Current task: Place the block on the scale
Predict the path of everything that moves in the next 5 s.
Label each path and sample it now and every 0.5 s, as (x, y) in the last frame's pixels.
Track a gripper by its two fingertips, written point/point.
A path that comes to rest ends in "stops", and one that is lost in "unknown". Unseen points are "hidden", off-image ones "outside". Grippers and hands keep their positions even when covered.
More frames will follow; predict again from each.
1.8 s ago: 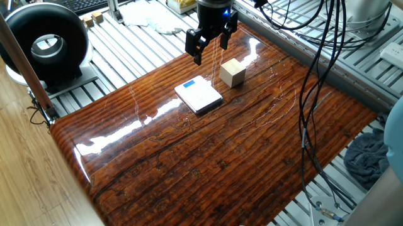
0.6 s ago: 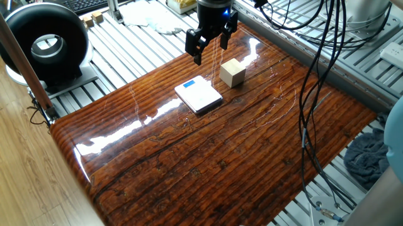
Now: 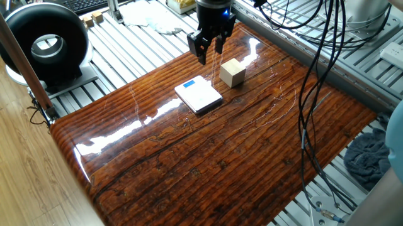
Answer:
gripper: (210, 59)/(210, 58) (207, 59)/(208, 59) (211, 57)/(211, 57) (216, 56)/(216, 56) (224, 56)/(225, 55) (228, 59)/(238, 53) (223, 61)/(246, 49) (225, 61)/(247, 49) (231, 58)/(252, 43) (231, 57)/(249, 44) (235, 55)/(251, 43)

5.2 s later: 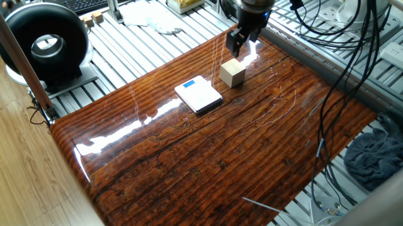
gripper: (234, 55)/(251, 43) (234, 48)/(250, 37) (235, 47)/(249, 37) (228, 51)/(242, 42) (227, 52)/(239, 43) (232, 52)/(244, 43) (229, 56)/(241, 47) (223, 61)/(237, 54) (220, 68)/(235, 61) (225, 70)/(239, 63) (227, 69)/(242, 61)

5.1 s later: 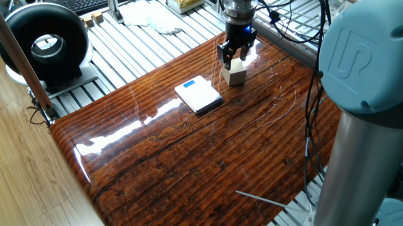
gripper: (228, 69)/(242, 61) (229, 68)/(243, 60) (225, 68)/(241, 62) (227, 68)/(242, 62) (229, 67)/(244, 62) (224, 66)/(240, 62) (222, 64)/(239, 60) (218, 63)/(240, 57) (216, 66)/(237, 60) (218, 69)/(238, 63) (218, 71)/(235, 66)

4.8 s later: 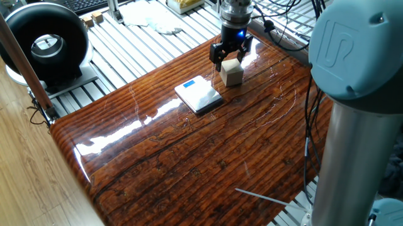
wooden cube block: (231, 73) (230, 73) (226, 75) (223, 74) (218, 73) (213, 74) (208, 80) (204, 81) (199, 81) stops
gripper: (218, 70)/(237, 64) (218, 73)/(234, 67) (219, 75)/(227, 72) (219, 73)/(221, 72) (213, 71)/(214, 71) (209, 74)/(209, 74) (204, 78)/(205, 78) (200, 78)/(200, 78) (194, 79)/(195, 78) (188, 79)/(197, 77) (186, 81)/(199, 78)

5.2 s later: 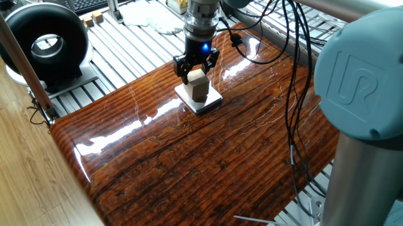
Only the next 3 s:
gripper: (185, 83)/(201, 79) (185, 83)/(203, 78) (185, 82)/(204, 76) (188, 75)/(207, 68) (195, 66)/(205, 62) (198, 62)/(204, 60) (200, 60)/(206, 58)

